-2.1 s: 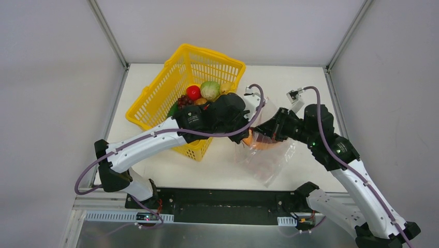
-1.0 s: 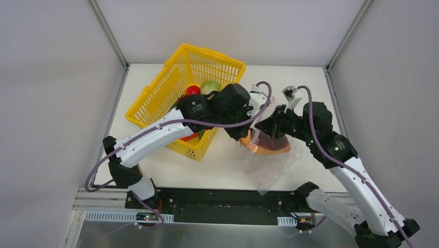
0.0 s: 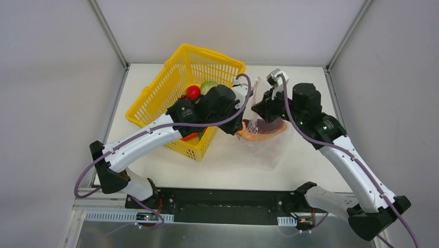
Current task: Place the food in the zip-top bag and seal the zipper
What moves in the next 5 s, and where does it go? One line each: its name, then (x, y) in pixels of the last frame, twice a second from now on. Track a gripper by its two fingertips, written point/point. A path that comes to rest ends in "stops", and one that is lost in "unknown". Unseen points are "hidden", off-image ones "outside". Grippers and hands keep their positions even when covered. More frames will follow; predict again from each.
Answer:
clear zip-top bag: (265, 127) (266, 134) (265, 140) (263, 139) (258, 134) (257, 129) (263, 131) (269, 137) stops
dark red meat slice with orange rind: (263, 129) (264, 139) (264, 148) (263, 149) (258, 144) (255, 140) (263, 141) (274, 146) stops
robot's left gripper: (242, 127)/(243, 127) (250, 136)/(250, 137) (247, 140)/(248, 141) (240, 131)/(252, 142) (209, 114)/(227, 126) (181, 106)/(203, 109) (176, 108)/(198, 109) (175, 101)/(195, 100) (178, 103)/(194, 102) (186, 103)/(189, 102) (188, 98)/(188, 98)
robot's right gripper: (253, 107)/(253, 107) (250, 119)/(250, 119) (250, 118)/(251, 118) (251, 118)/(251, 118) (255, 119)/(255, 118) (264, 113)/(264, 113) (269, 117)/(269, 117) (259, 130)/(260, 130) stops

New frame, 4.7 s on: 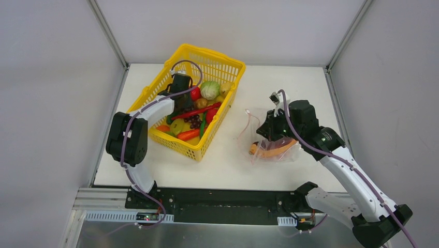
clear zip-top bag: (270, 136) (269, 136) (268, 135) (266, 133) (264, 132) (258, 130) (257, 129) (257, 129) (257, 132) (260, 129) (260, 126)
dark red meat slice with orange rind: (274, 147) (272, 147) (272, 146) (270, 145) (268, 144) (262, 143) (260, 143) (259, 144) (260, 146) (261, 142) (260, 138)
bunch of red grapes: (190, 113) (188, 108) (185, 100) (195, 102) (207, 100) (226, 100) (235, 107) (243, 114) (244, 118) (242, 124) (246, 126)
robot's left gripper: (188, 103)/(188, 102) (187, 96)/(187, 96) (182, 91)/(183, 91) (193, 93)/(193, 93) (203, 89)/(203, 89) (225, 89)/(226, 89) (245, 99)/(245, 100) (244, 105)/(245, 105) (244, 111)/(244, 112) (244, 122)/(245, 123) (250, 124)/(251, 124)
robot's right gripper: (258, 130)/(258, 130) (259, 131)/(259, 131) (260, 128)/(260, 128) (261, 126)/(261, 126) (259, 122)/(259, 122) (256, 118)/(257, 118) (254, 116)/(254, 116) stops

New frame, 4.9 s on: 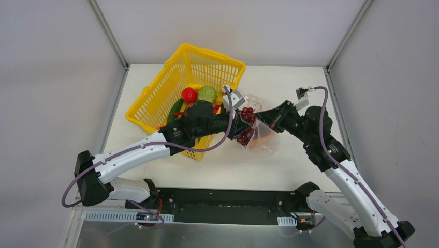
clear zip-top bag: (259, 126) (264, 129) (261, 130) (264, 129) (269, 135) (267, 136) (268, 138) (270, 138) (272, 137) stops
dark red meat slice with orange rind: (259, 137) (267, 141) (263, 140) (264, 141) (270, 146) (268, 144) (269, 148) (272, 148) (275, 147) (276, 145) (273, 143)
bunch of red grapes: (246, 126) (246, 125) (250, 135) (249, 133) (251, 129) (250, 124) (250, 122) (250, 123) stops
robot's left gripper: (251, 124)/(251, 124) (252, 123)/(252, 124) (253, 135)/(253, 135) (254, 126)/(255, 127) (251, 120)/(259, 128) (239, 116)/(251, 125) (230, 130)/(240, 132) (233, 130)/(239, 130) (239, 131)/(239, 131) (243, 135)/(246, 136) (240, 140)/(248, 141)
robot's right gripper: (255, 114)/(255, 114) (254, 115)/(254, 115) (252, 116)/(252, 116) (252, 120)/(252, 120) (259, 114)/(259, 114) stops

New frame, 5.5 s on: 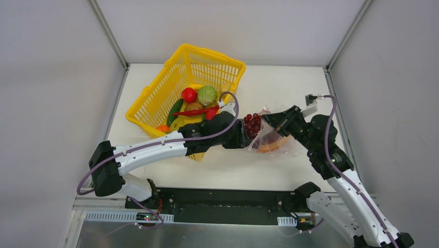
clear zip-top bag: (271, 132) (271, 134) (262, 130) (256, 125) (260, 127) (253, 122) (255, 137) (255, 137) (254, 135) (254, 133) (254, 129)
dark red meat slice with orange rind: (270, 141) (272, 142) (261, 139) (251, 133) (254, 139) (254, 134) (255, 150) (252, 149) (252, 146) (252, 144) (252, 139)
bunch of red grapes: (252, 125) (253, 125) (255, 121) (253, 116) (259, 118) (251, 114) (251, 128) (254, 139) (259, 143) (260, 142) (260, 140)
robot's left gripper: (243, 142)/(250, 142) (247, 141)/(247, 141) (243, 124)/(243, 125) (236, 117)/(236, 117) (247, 124)/(247, 124) (238, 125)/(246, 128) (221, 119)/(238, 124) (235, 122)/(242, 126) (238, 120)/(238, 120) (237, 114)/(237, 114) (240, 105)/(240, 105)
robot's right gripper: (263, 115)/(263, 115) (263, 116)/(263, 116) (264, 115)/(264, 115) (271, 108)/(272, 108) (274, 102)/(274, 102) (266, 102)/(266, 102) (261, 112)/(261, 112) (261, 118)/(261, 118) (264, 119)/(264, 119) (269, 119)/(269, 119) (260, 126)/(260, 126)

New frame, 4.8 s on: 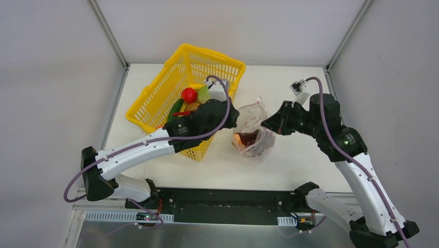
dark red meat slice with orange rind: (251, 141) (252, 136) (254, 137) (257, 141) (259, 142) stops
bunch of red grapes: (259, 141) (260, 138) (261, 137) (262, 139) (265, 139) (267, 139) stops
green cabbage: (207, 95) (207, 95) hidden hidden (207, 95) (207, 96) (207, 96) (207, 98) (206, 99) (206, 101) (204, 105)
robot's left gripper: (238, 111)/(238, 111) (241, 103)/(241, 103) (249, 92)/(249, 92) (221, 96)/(239, 98) (190, 76)/(209, 75) (196, 90)/(212, 88) (201, 92)/(211, 90) (199, 95)/(213, 93) (199, 96)/(214, 94) (199, 99)/(215, 99) (204, 102)/(205, 102)
robot's right gripper: (262, 123)/(262, 123) (264, 125)/(264, 125) (278, 111)/(278, 111) (261, 115)/(261, 115) (260, 113)/(260, 113) (262, 112)/(262, 112) (263, 112)/(263, 112) (266, 115)/(266, 115) stops

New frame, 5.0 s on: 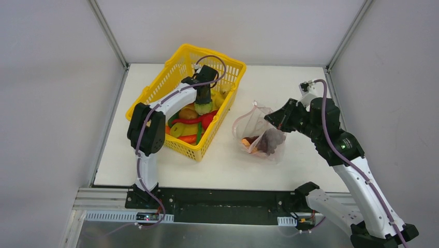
clear zip-top bag: (260, 132) (259, 133) (259, 133) (260, 133) (261, 133) (259, 132) (261, 130) (268, 127) (273, 128) (276, 133) (270, 135)
dark red meat slice with orange rind: (262, 144) (261, 144) (261, 144) (261, 144) (261, 144) (258, 143) (260, 142) (267, 139) (273, 141) (274, 145) (268, 147)
bunch of red grapes: (270, 140) (270, 140) (270, 140) (270, 140) (269, 140) (266, 141) (267, 140) (274, 138) (279, 141) (280, 146) (274, 147)
green cabbage: (204, 105) (199, 100) (199, 92) (226, 109) (250, 125) (250, 123) (252, 124) (258, 121) (264, 119) (266, 120) (261, 123)
robot's left gripper: (203, 102)/(205, 102) (198, 95)/(201, 95) (193, 89)/(198, 89) (229, 108)/(233, 110) (245, 121)/(249, 123) (244, 120)/(249, 122) (243, 117)/(258, 125) (236, 110)/(254, 120) (238, 115)/(256, 122) (241, 113)/(258, 117) (238, 110)/(254, 112)
robot's right gripper: (266, 116)/(266, 116) (267, 116)/(267, 116) (268, 116)/(268, 116) (268, 115)/(268, 115) (268, 116)/(268, 116) (265, 117)/(265, 117) (267, 113)/(267, 113) (279, 108)/(279, 108) (282, 109)/(282, 109) stops

